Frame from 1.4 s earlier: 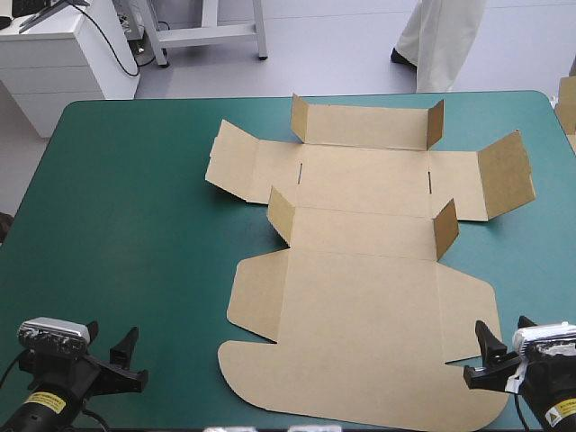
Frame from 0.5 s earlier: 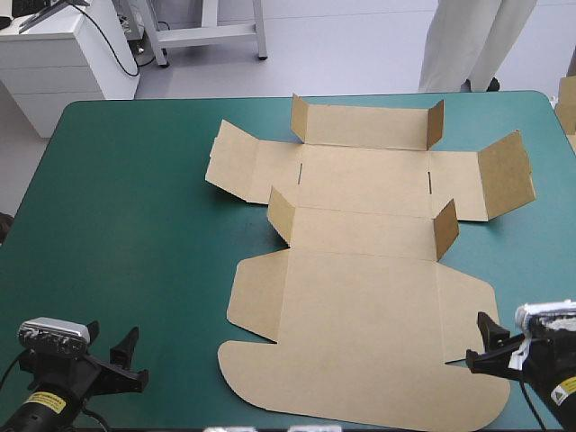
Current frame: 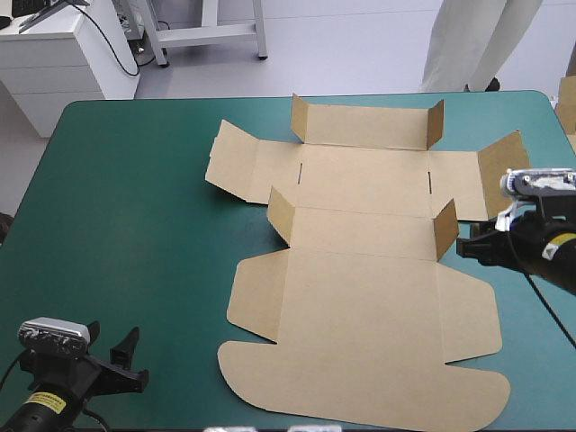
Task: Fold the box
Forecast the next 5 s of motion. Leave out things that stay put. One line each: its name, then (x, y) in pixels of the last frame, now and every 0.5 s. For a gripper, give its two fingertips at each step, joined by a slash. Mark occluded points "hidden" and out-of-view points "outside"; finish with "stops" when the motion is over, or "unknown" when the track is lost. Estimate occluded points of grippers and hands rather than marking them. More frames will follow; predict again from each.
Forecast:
brown cardboard box: (365, 265) (365, 265) (365, 265) (365, 265) (365, 265) (367, 267) (362, 267) (356, 276) (351, 285) (347, 290) (347, 291)
left gripper: (96, 322)/(137, 328) (96, 322)/(137, 328) (96, 322)/(137, 328) (96, 322)/(137, 328) (96, 322)/(137, 328) (96, 322)/(137, 328) (96, 325)/(137, 330) (93, 325)/(134, 331) (89, 326)/(131, 332) (88, 308)/(129, 313) (100, 266)/(136, 268)
right gripper: (473, 225)/(505, 222) (461, 226)/(492, 225) (449, 226)/(480, 228) (436, 227)/(467, 230) (436, 228)/(456, 228) (439, 216)/(445, 215) (417, 199)/(422, 202) (390, 197)/(393, 201) (362, 195)/(364, 200) (346, 186)/(349, 193) (370, 155)/(380, 164)

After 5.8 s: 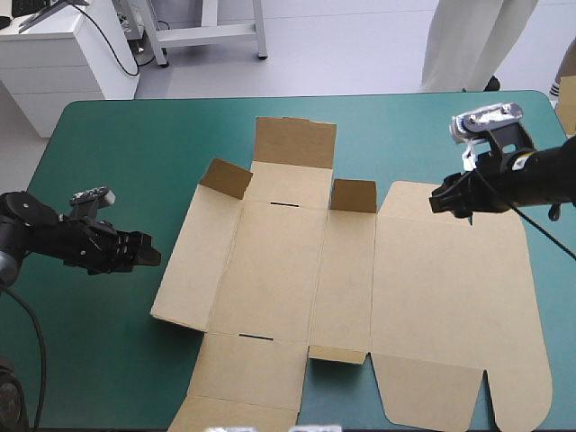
brown cardboard box: (347, 291) (347, 291) (348, 291) (347, 289) (344, 280) (340, 271) (327, 269) (319, 270) (330, 283) (333, 288) (330, 288)
left gripper: (149, 264)/(160, 257) (166, 287)/(181, 276) (188, 285)/(198, 275) (202, 279)/(207, 275) (196, 254)/(201, 250) (193, 227)/(198, 224) (238, 171)/(240, 173) (274, 135)/(274, 140) (282, 167)/(282, 173) (286, 179)/(286, 185) (288, 178)/(288, 184)
right gripper: (447, 186)/(461, 214) (449, 196)/(464, 228) (449, 196)/(464, 229) (449, 196)/(464, 229) (449, 196)/(464, 229) (449, 196)/(464, 228) (447, 186)/(461, 218) (450, 178)/(463, 209) (469, 174)/(482, 206) (501, 139)/(511, 170) (539, 86)/(547, 113)

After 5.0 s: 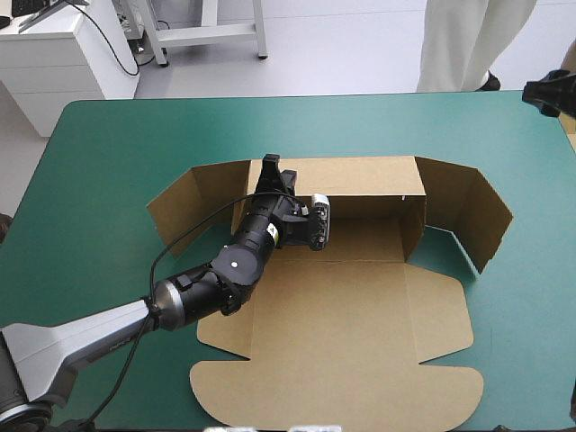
right gripper: (540, 85)/(548, 113) (468, 97)/(480, 111) (455, 132)/(471, 133) (452, 156)/(467, 163) (448, 179)/(463, 194) (441, 203)/(458, 222) (425, 224)/(444, 243) (411, 234)/(431, 250) (398, 222)/(421, 235) (394, 209)/(417, 219) (404, 210)/(422, 217)

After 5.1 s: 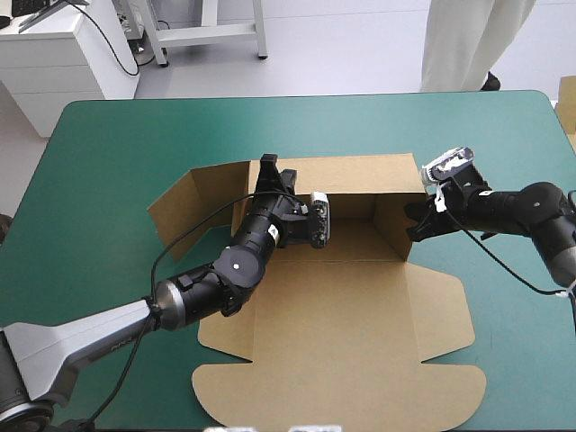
brown cardboard box: (324, 292) (331, 296) (339, 300) (340, 301) (340, 301) (343, 296) (347, 290) (345, 284) (342, 276) (342, 267) (342, 266)
left gripper: (288, 176)/(288, 182) (316, 168)/(321, 184) (343, 160)/(354, 187) (318, 112)/(338, 138) (161, 108)/(189, 111) (113, 145)/(134, 143) (88, 189)/(98, 186) (85, 194)/(94, 191) stops
right gripper: (405, 210)/(423, 217) (403, 209)/(416, 214) (400, 209)/(410, 211) (400, 208)/(409, 210) (404, 206)/(413, 208) (413, 198)/(422, 200) (424, 189)/(432, 190) (422, 185)/(430, 186) (406, 181)/(416, 182) (389, 169)/(401, 171) (407, 164)/(420, 164)

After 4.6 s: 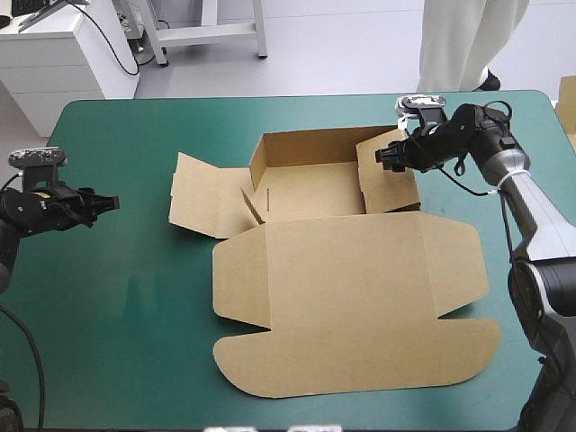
brown cardboard box: (342, 266) (342, 266) (342, 266) (342, 266) (342, 266) (342, 266) (352, 277) (356, 263) (350, 221) (339, 193) (332, 193)
left gripper: (85, 194)/(94, 191) (85, 195)/(94, 191) (85, 195)/(95, 192) (85, 195)/(95, 192) (86, 196)/(95, 192) (86, 196)/(95, 193) (86, 196)/(95, 193) (85, 195)/(95, 192) (104, 191)/(111, 191) (141, 179)/(145, 182) (183, 165)/(186, 169)
right gripper: (388, 167)/(400, 169) (409, 163)/(423, 164) (429, 174)/(442, 174) (412, 179)/(423, 179) (390, 178)/(400, 177) (384, 181)/(393, 178) (397, 178)/(408, 176) (407, 160)/(416, 158) (433, 123)/(446, 125) (445, 98)/(461, 103) (439, 101)/(456, 105)

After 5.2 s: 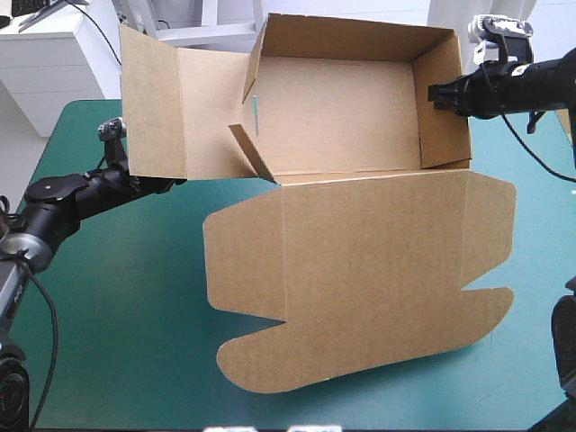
brown cardboard box: (332, 195) (358, 203) (360, 206) (362, 208) (358, 210) (356, 216) (354, 219) (349, 222) (344, 227) (327, 223) (321, 221)
left gripper: (193, 162)/(196, 166) (231, 136)/(232, 140) (245, 118)/(246, 124) (257, 102)/(258, 108) (264, 112)/(265, 117) (276, 115)/(276, 120) (278, 119)/(279, 124) (277, 124)/(279, 128) (274, 133)/(277, 137) (256, 143)/(262, 145) (239, 139)/(249, 141)
right gripper: (436, 104)/(455, 108) (436, 111)/(453, 114) (436, 112)/(452, 116) (436, 113)/(452, 117) (430, 115)/(446, 119) (423, 118)/(438, 121) (422, 121)/(437, 124) (417, 127)/(430, 130) (410, 133)/(422, 135) (403, 131)/(414, 134) (403, 138)/(415, 140)

